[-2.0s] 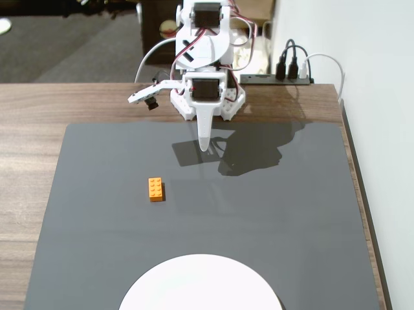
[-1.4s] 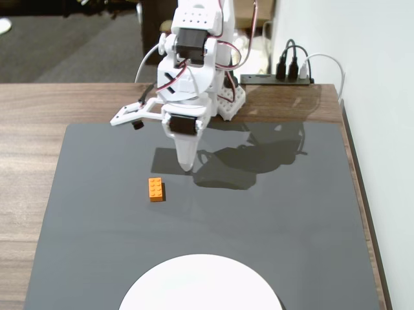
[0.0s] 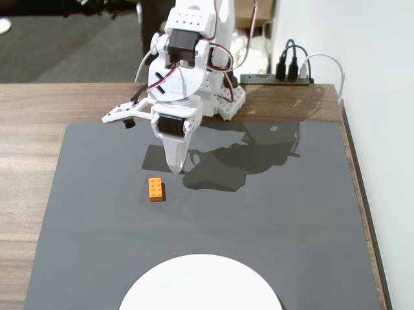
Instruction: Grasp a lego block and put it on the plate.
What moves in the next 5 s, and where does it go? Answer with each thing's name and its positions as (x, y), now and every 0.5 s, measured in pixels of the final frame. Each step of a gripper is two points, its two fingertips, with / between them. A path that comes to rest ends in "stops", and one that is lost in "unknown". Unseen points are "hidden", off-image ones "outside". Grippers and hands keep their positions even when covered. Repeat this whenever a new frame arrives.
gripper: (178, 172)/(178, 173) (173, 171)/(173, 171) (165, 172)/(165, 172) (164, 173)/(164, 173) (156, 158)/(156, 159) (127, 167)/(128, 167) (135, 164)/(135, 164) (137, 150)/(137, 150) (129, 153)/(176, 157) (139, 176)/(188, 177) (146, 189)/(193, 189)

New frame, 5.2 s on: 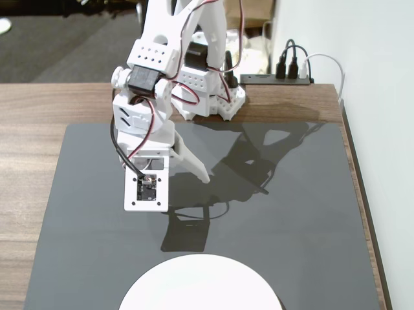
orange lego block: hidden hidden hidden hidden hidden (156, 178) (163, 200) (180, 241) (192, 268) (196, 285) (199, 298)
gripper: (148, 191)/(195, 190) (150, 194)/(174, 194) (152, 194)/(161, 194) (154, 194)/(162, 194) (155, 188)/(163, 188) (149, 180)/(159, 181) (158, 197)/(168, 198) (172, 248)/(183, 249) (190, 280)/(201, 280) (193, 288)/(203, 289) (194, 290)/(220, 292)

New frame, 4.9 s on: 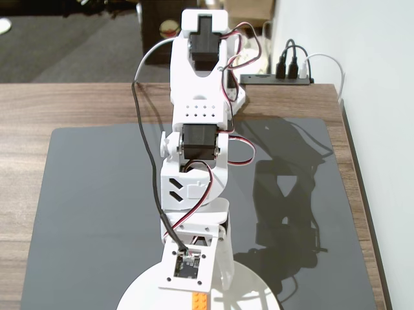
gripper: (194, 290)/(219, 292) (191, 271)/(219, 273) (206, 216)/(206, 216) (210, 186)/(210, 186) (216, 176)/(216, 176) (217, 177)/(217, 177) (221, 179)/(222, 179) (224, 180)/(225, 180) (230, 181)/(231, 181) stops

